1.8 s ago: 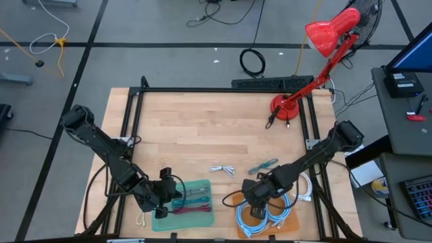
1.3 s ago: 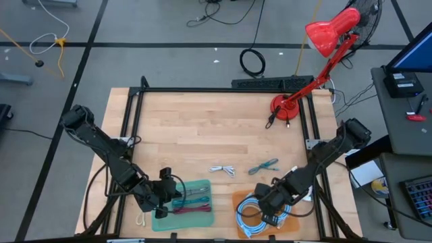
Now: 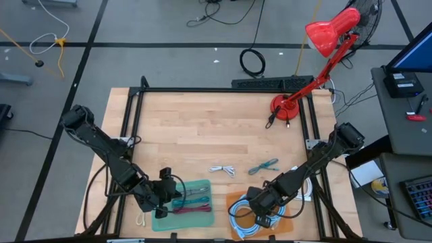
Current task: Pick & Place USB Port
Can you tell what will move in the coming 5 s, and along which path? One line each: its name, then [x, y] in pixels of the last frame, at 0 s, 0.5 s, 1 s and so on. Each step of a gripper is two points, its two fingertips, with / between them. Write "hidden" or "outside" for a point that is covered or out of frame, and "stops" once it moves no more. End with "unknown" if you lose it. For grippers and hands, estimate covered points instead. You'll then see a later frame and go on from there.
robot's left gripper: [182, 196]/[182, 197] [182, 196]/[182, 197] [182, 196]/[182, 197] [182, 196]/[182, 197] [182, 196]/[182, 197] [182, 196]/[182, 197] [187, 176]/[188, 177] [167, 148]/[168, 149] [168, 145]/[169, 145] [169, 137]/[170, 137] [167, 141]/[167, 142]
robot's right gripper: [260, 212]/[260, 212] [260, 212]/[260, 212] [258, 213]/[258, 213] [259, 215]/[259, 215] [254, 214]/[254, 214] [232, 199]/[232, 199] [229, 156]/[229, 156] [231, 151]/[231, 151] [219, 152]/[220, 149] [220, 151]/[221, 143] [219, 169]/[219, 162]

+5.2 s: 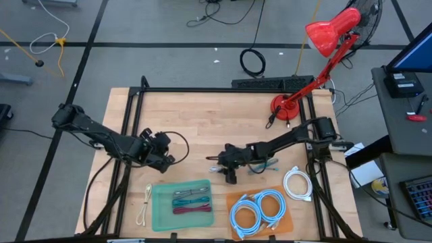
thin white bundled cable: [222, 170] [224, 169] [221, 170] [206, 191] [193, 211] [193, 213] [193, 215] [194, 218] stops
robot's left gripper: [167, 142]/[167, 142] [170, 144]/[170, 145] [170, 148]/[171, 149] [170, 150]/[170, 151] [169, 152]/[170, 153] [169, 155]/[170, 156] [174, 167]/[174, 168] [173, 167]/[174, 168] [171, 170]/[172, 170] [154, 175]/[155, 175] [143, 195]/[143, 196]
robot's right gripper: [218, 171]/[218, 164] [221, 170]/[221, 165] [218, 159]/[218, 158] [203, 200]/[203, 198] [191, 216]/[191, 215] [191, 224]/[190, 223] [192, 216]/[191, 214] [193, 220]/[191, 214] [195, 220]/[193, 213] [213, 202]/[212, 194] [233, 187]/[233, 180]

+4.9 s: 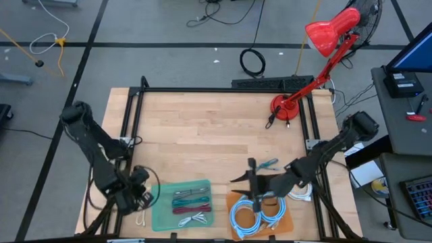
cream bundled cable: [144, 205] hidden hidden hidden hidden hidden [184, 211] [189, 216] stops
robot's left gripper: [144, 189]/[144, 190] [140, 204]/[142, 205] [142, 198]/[148, 205] [144, 200]/[147, 204] [130, 181]/[130, 181] [172, 186]/[172, 187] [181, 211]/[181, 211] [189, 216]/[189, 216] [187, 217]/[187, 217] [191, 215]/[191, 216] [191, 213]/[190, 218]

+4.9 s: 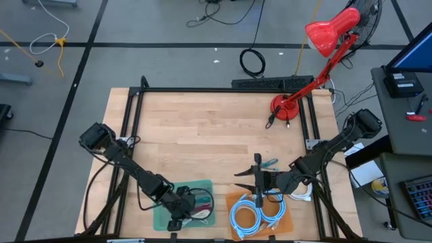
robot's left gripper: [190, 215]/[190, 218] [196, 208]/[194, 215] [198, 214]/[198, 215] [201, 217]/[201, 217] [202, 215]/[202, 215] [203, 207]/[203, 207] [197, 202]/[197, 202] stops
robot's right gripper: [235, 184]/[235, 176] [235, 184]/[235, 176] [234, 183]/[234, 175] [234, 183]/[234, 176] [234, 183]/[234, 176] [240, 175]/[241, 168] [266, 158]/[270, 153] [295, 166]/[297, 161] [296, 175]/[299, 166] [297, 173]/[300, 165] [297, 169]/[298, 167]

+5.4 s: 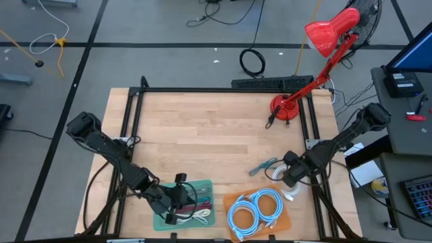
white coiled cable: [286, 181] [279, 169] [263, 177] [264, 197] [268, 208] [269, 208] stops
robot's right gripper: [295, 164]/[296, 164] [287, 155]/[288, 154] [263, 155]/[263, 154] [266, 190]/[267, 189] [270, 198]/[271, 196] [275, 197]/[275, 196] [275, 199]/[276, 196] [275, 197]/[276, 194] [280, 196]/[282, 193] [277, 189]/[278, 186] [261, 160]/[262, 157]

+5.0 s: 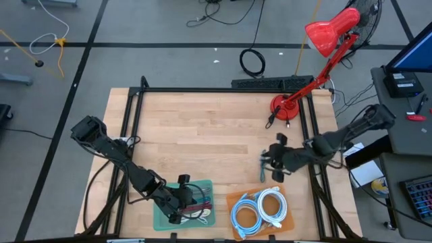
teal bundled cable: [265, 165] [265, 165] [265, 165] [264, 165] [258, 157] [248, 147] [229, 134] [228, 145] [218, 154] [212, 159] [212, 161]
robot's left gripper: [197, 203]/[197, 203] [198, 178]/[198, 179] [196, 153]/[197, 153] [197, 155]/[197, 156] [199, 157]/[199, 157] [203, 154]/[203, 155] [201, 148]/[201, 149] [209, 164]/[208, 169] [214, 151]/[213, 165] [216, 160]/[214, 172] [214, 170]/[214, 171]
robot's right gripper: [261, 160]/[262, 157] [264, 147]/[266, 145] [262, 161]/[267, 158] [261, 166]/[270, 162] [262, 154]/[266, 152] [240, 143]/[240, 143] [227, 134]/[227, 134] [227, 148]/[227, 148] [220, 159]/[220, 159] [211, 163]/[211, 163] [213, 167]/[213, 165]

